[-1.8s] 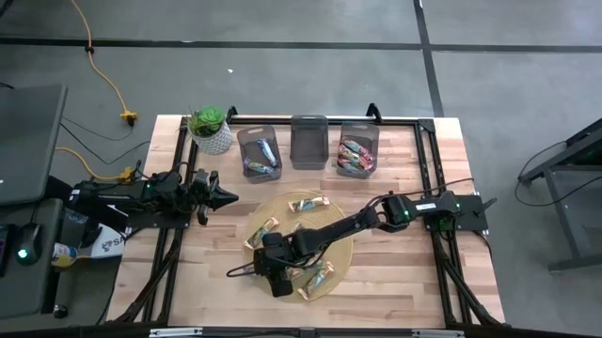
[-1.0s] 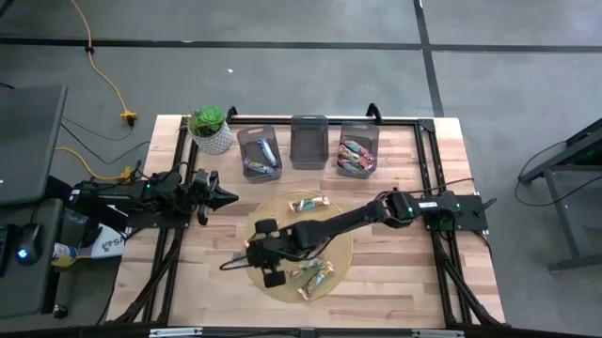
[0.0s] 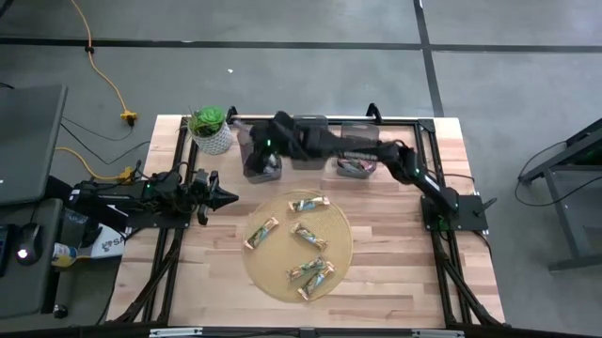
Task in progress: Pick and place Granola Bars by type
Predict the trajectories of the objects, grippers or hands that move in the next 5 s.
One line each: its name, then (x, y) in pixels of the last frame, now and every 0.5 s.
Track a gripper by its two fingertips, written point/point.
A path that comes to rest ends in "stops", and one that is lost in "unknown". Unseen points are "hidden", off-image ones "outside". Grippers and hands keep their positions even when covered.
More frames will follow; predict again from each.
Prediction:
blue granola bar: (246, 138) (249, 148) (254, 154) (256, 156) stops
robot's right gripper: (253, 140)/(256, 137) (252, 156)/(254, 153) (262, 161)/(264, 157) (257, 158)/(262, 149) (267, 162)/(270, 150) (299, 193)/(299, 181) (316, 211)/(315, 201) (310, 210)/(307, 200) (305, 208)/(302, 198) (309, 212)/(307, 202) (307, 211)/(306, 203)

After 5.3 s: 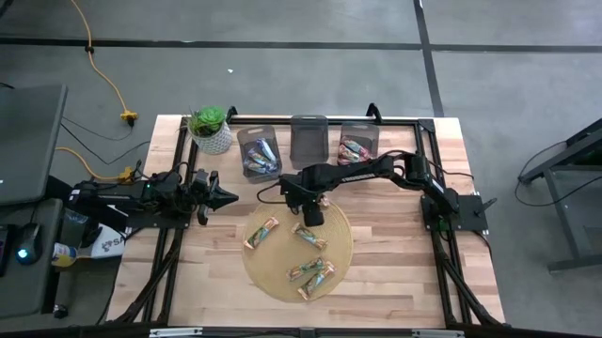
brown and green granola bar: (309, 204) (307, 204) (306, 205) (306, 206) (306, 206) (307, 206) (307, 206) (297, 204) (285, 198) (280, 186) (290, 175)
robot's right gripper: (307, 210)/(306, 204) (302, 206)/(302, 202) (304, 202)/(304, 197) (307, 204)/(306, 194) (314, 210)/(313, 200) (313, 209)/(313, 202) (313, 208)/(312, 203) (304, 205)/(304, 201) (285, 203)/(285, 198) (280, 192)/(279, 187) (294, 180)/(294, 175)

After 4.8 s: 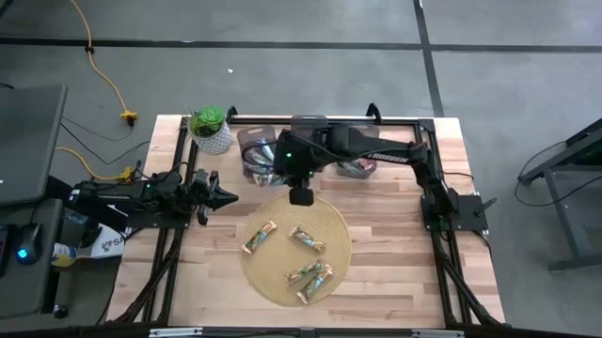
brown and green granola bar: (277, 179) (303, 166) (305, 138) (314, 109) (306, 124) (306, 135) (309, 140) (312, 143) (312, 144) (312, 144) hidden
robot's right gripper: (285, 183)/(285, 178) (310, 171)/(311, 165) (302, 142)/(305, 137) (309, 112)/(312, 109) (308, 126)/(311, 122) (312, 140)/(315, 137) (314, 145)/(317, 142) (310, 146)/(315, 141) (289, 149)/(292, 143) (274, 183)/(272, 178) (286, 239)/(286, 232)

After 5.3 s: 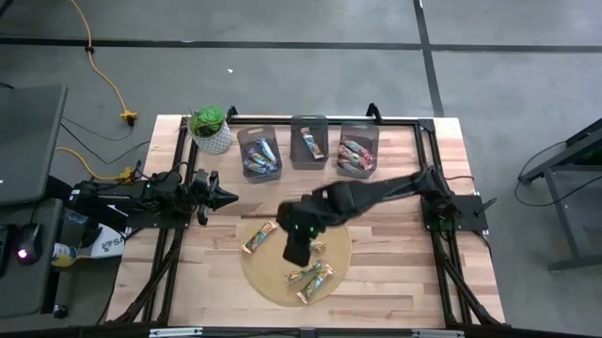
robot's right gripper: (289, 244)/(291, 236) (306, 259)/(310, 250) (305, 246)/(309, 238) (299, 239)/(305, 228) (298, 239)/(303, 227) (298, 238)/(303, 226) (299, 239)/(304, 227) (300, 238)/(305, 227) (301, 237)/(304, 230) (297, 238)/(299, 234) (291, 232)/(292, 228)

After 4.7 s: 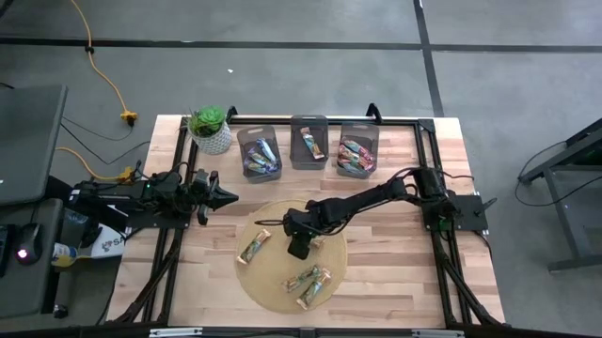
brown and green granola bar: (304, 238) (292, 230) (285, 207) (283, 174) (293, 127) (295, 116) (301, 133) (303, 142) (304, 147) stops
robot's right gripper: (296, 236)/(298, 232) (284, 230)/(286, 226) (272, 209)/(274, 204) (275, 170)/(278, 165) (284, 124)/(288, 120) (288, 108)/(292, 105) (299, 133)/(302, 131) (303, 138)/(306, 136) (302, 140)/(307, 136) (293, 142)/(297, 137) (267, 154)/(268, 148)

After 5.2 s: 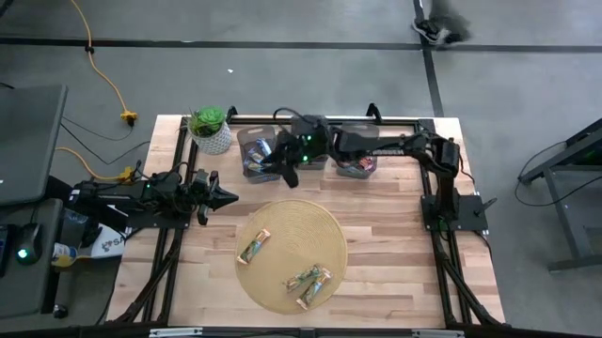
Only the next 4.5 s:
robot's right gripper: (261, 168)/(261, 162) (263, 217)/(260, 210) (276, 248)/(274, 238) (294, 258)/(292, 248) (304, 279)/(298, 265) (304, 281)/(300, 267) (306, 283)/(302, 269) stops

